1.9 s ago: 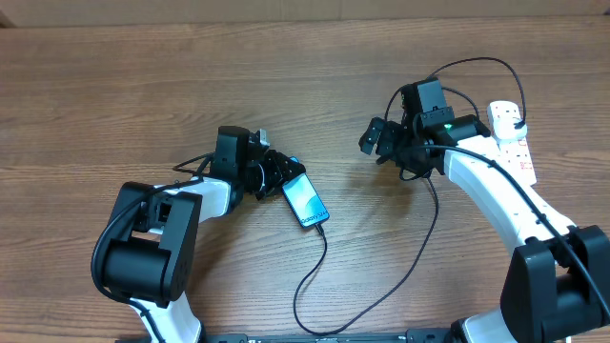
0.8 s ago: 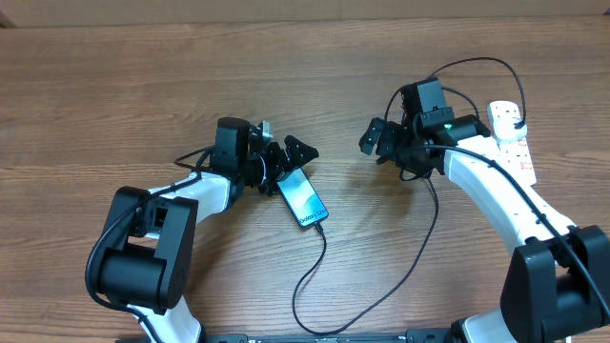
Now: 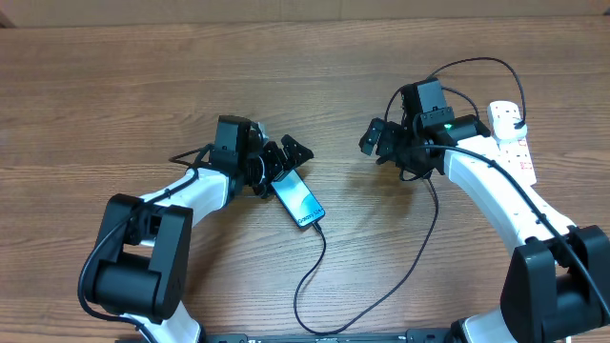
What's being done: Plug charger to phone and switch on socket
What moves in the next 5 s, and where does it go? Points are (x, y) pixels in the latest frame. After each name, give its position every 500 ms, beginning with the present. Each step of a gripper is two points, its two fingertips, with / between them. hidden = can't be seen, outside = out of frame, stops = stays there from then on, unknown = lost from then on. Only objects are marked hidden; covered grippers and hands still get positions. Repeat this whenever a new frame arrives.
Galaxy smartphone with blue screen: (297, 197) (295, 198) (294, 198) (294, 199) (294, 200) (294, 199) (295, 193) (297, 189) stops
robot's left gripper: (284, 181)/(309, 157) (281, 182)/(307, 157) (278, 185)/(304, 159) (278, 185)/(303, 159) (276, 193)/(302, 164) (277, 189)/(301, 159) (274, 185)/(298, 153) (271, 185)/(297, 155) (265, 184)/(295, 158) (227, 193)/(266, 174) (204, 181)/(251, 170)

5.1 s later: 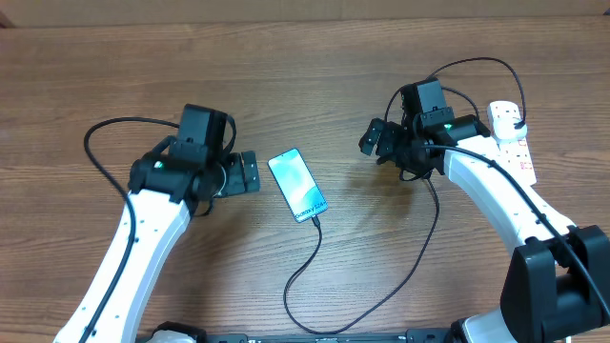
robot's right gripper: (363, 144)/(403, 160) (363, 144)/(403, 160) (363, 144)/(403, 160) (363, 145)/(403, 161) (365, 149)/(405, 163) (369, 123)/(411, 138) (451, 98)/(489, 125) (520, 94)/(553, 128) (512, 101)/(548, 129) (512, 105)/(549, 130) (501, 112)/(536, 136)

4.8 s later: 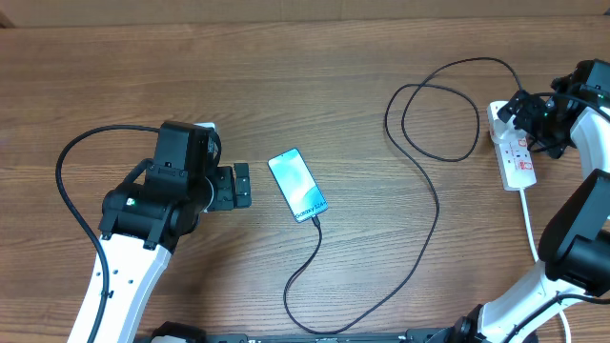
robot's right gripper: (502, 113)/(537, 137) (492, 118)/(526, 141) (491, 117)/(524, 139) (489, 117)/(523, 137) (488, 118)/(521, 138) (487, 118)/(520, 137) (487, 118)/(520, 138) (487, 118)/(519, 138) (487, 119)/(519, 140) (500, 110)/(535, 134) (539, 95)/(582, 125)

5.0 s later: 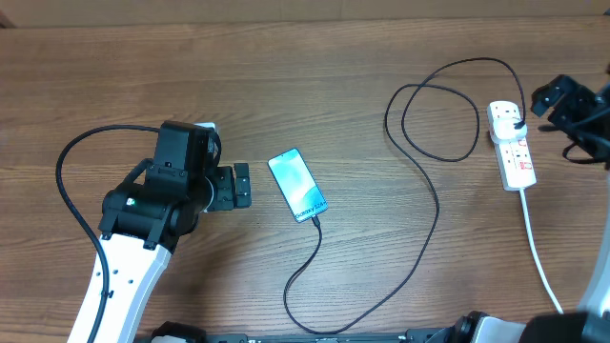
robot's left gripper: (191, 184)/(243, 181) (191, 184)/(243, 181) (191, 184)/(243, 181) (185, 178)/(237, 174) (180, 180)/(231, 176) (154, 186)/(204, 180) (150, 193)/(201, 189) (157, 203)/(207, 200) (154, 203)/(205, 201) stops

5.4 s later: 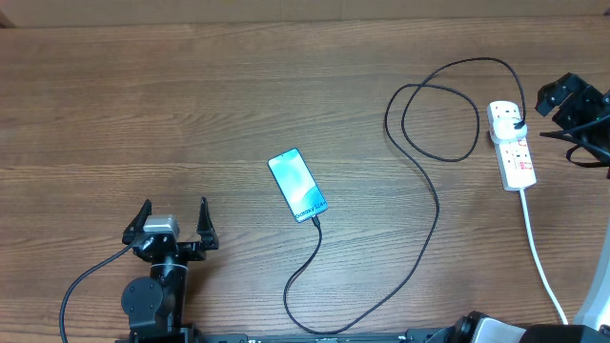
robot's right gripper: (544, 92)/(587, 124) (548, 86)/(593, 117) (477, 69)/(530, 76) (442, 131)/(492, 126) (431, 172)/(477, 166) (431, 182)/(476, 178) (432, 188)/(478, 185) (432, 193)/(479, 189) (428, 195)/(478, 188) (422, 199)/(472, 186) (423, 199)/(474, 186)

